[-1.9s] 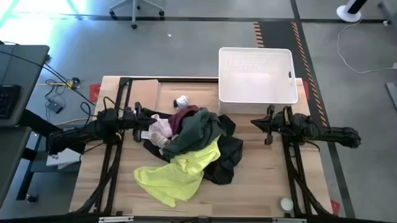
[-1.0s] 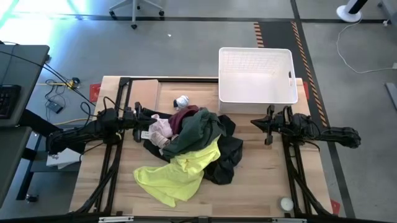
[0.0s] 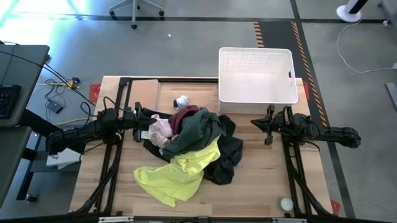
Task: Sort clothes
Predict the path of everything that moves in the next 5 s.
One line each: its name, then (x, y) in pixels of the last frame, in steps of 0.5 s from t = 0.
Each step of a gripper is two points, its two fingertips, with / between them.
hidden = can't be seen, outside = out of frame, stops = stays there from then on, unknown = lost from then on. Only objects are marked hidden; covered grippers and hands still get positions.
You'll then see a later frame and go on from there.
robot's right gripper: (250, 122)/(250, 122) (250, 122)/(250, 122) (269, 107)/(269, 107) (268, 107)/(268, 107) (240, 119)/(240, 119) (200, 129)/(200, 129) (176, 121)/(176, 121) (177, 124)/(177, 120) (186, 135)/(185, 126) (182, 132)/(182, 132) (181, 116)/(181, 116)

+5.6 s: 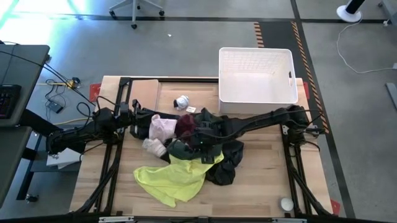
maroon garment: (185, 128) (182, 128) (178, 128) (176, 128) (175, 127) (177, 111) (196, 149) (213, 166) (219, 172) (225, 174) (220, 148)
dark green garment: (198, 136) (198, 137) (197, 137) (198, 138) (198, 139) (199, 133) (198, 136) (205, 138) stops
beige rolled socks: (154, 147) (151, 154) (148, 160) stops
robot's right gripper: (199, 148)/(199, 146) (192, 145)/(191, 134) (175, 124)/(176, 111) (183, 135)/(185, 124) (182, 128)/(182, 127) (185, 101)/(185, 100) (202, 152)/(201, 150) (221, 161)/(221, 156) (215, 156)/(214, 144) (222, 152)/(223, 144) (211, 138)/(211, 138)

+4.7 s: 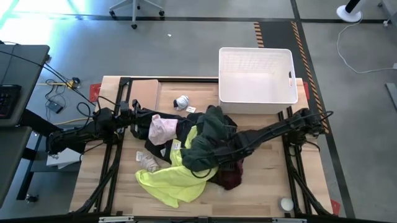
maroon garment: (228, 174) (214, 130) (217, 135) (216, 146) (213, 146) (207, 146) (208, 119) hidden hidden hidden (238, 93)
dark green garment: (207, 139) (202, 136) (200, 135) (199, 139) (199, 139) (200, 139) (195, 139) (192, 139) stops
robot's right gripper: (221, 148)/(221, 147) (214, 110)/(214, 110) (206, 147)/(206, 146) (203, 140)/(202, 133) (212, 150)/(214, 139) (211, 146)/(211, 145) (210, 110)/(210, 109) (247, 61)/(248, 61) (249, 68)/(249, 68) (253, 77)/(259, 71) (247, 82)/(255, 76)

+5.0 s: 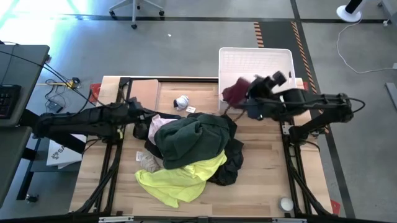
light pink garment: (163, 129) (163, 129) (163, 129) (163, 129) (163, 129) (164, 129) (165, 129) (167, 129) (173, 124) (180, 120) (179, 120)
robot's left gripper: (157, 114)/(157, 114) (161, 116)/(161, 116) (158, 121)/(158, 121) (154, 117)/(155, 118) (163, 126)/(164, 133) (199, 145)/(197, 153) (173, 132)/(172, 141) (164, 128)/(166, 135) (170, 123)/(171, 123) (176, 116)/(176, 116) (181, 123)/(181, 123)
robot's right gripper: (247, 82)/(255, 76) (254, 68)/(263, 63) (250, 73)/(260, 65) (230, 97)/(238, 86) (229, 105)/(237, 93) (230, 104)/(237, 92) (229, 104)/(237, 92) (224, 109)/(231, 97) (224, 110)/(230, 98) (200, 120)/(204, 106) (174, 131)/(176, 118)

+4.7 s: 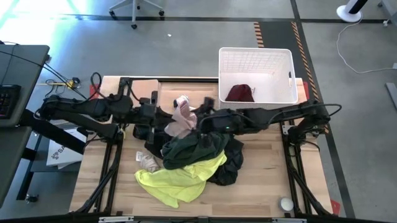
light pink garment: (182, 120) (182, 118) (201, 102) (237, 85) (260, 78) (258, 81) (250, 87) stops
beige rolled socks: (149, 163) (149, 163) (149, 163) (149, 163) (149, 163) (149, 163) (149, 163) (149, 163) (150, 163) (157, 156) (166, 147)
robot's left gripper: (178, 119)/(178, 119) (182, 124)/(182, 125) (166, 107)/(168, 114) (162, 111)/(163, 116) (161, 112)/(163, 117) (160, 114)/(161, 120) (155, 132)/(156, 138) (142, 150)/(143, 155) (149, 157)/(150, 163) (148, 158)/(149, 162) (162, 146)/(162, 146)
robot's right gripper: (186, 128)/(187, 113) (174, 127)/(175, 122) (192, 112)/(192, 111) (241, 71)/(242, 70) (252, 70)/(256, 67) (258, 70)/(264, 64) (239, 92)/(243, 84) (225, 117)/(229, 109) (225, 119)/(229, 110) stops

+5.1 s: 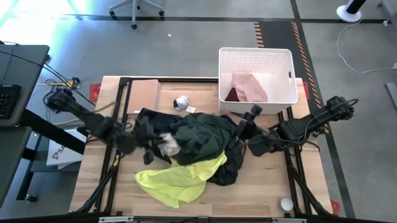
beige rolled socks: (168, 145) (215, 97) (230, 90) (229, 98) (228, 99) (228, 99) hidden hidden hidden hidden hidden
grey-white rolled socks: (181, 102) (181, 102) (181, 102) (181, 102) (181, 102) (181, 102) hidden hidden hidden (181, 93) (206, 76)
robot's left gripper: (167, 138)/(167, 138) (210, 91)/(210, 91) (240, 72)/(241, 76) (215, 77)/(217, 84) (177, 108)/(179, 115) (171, 139)/(171, 145) (172, 152)/(171, 159) stops
robot's right gripper: (225, 121)/(230, 113) (240, 125)/(248, 118) (242, 130)/(249, 122) (240, 131)/(247, 123) (205, 136)/(206, 126) (178, 114)/(181, 107) (171, 106)/(174, 99) (178, 107)/(182, 100) (182, 105)/(184, 101) (178, 94)/(178, 94) (208, 79)/(208, 79)

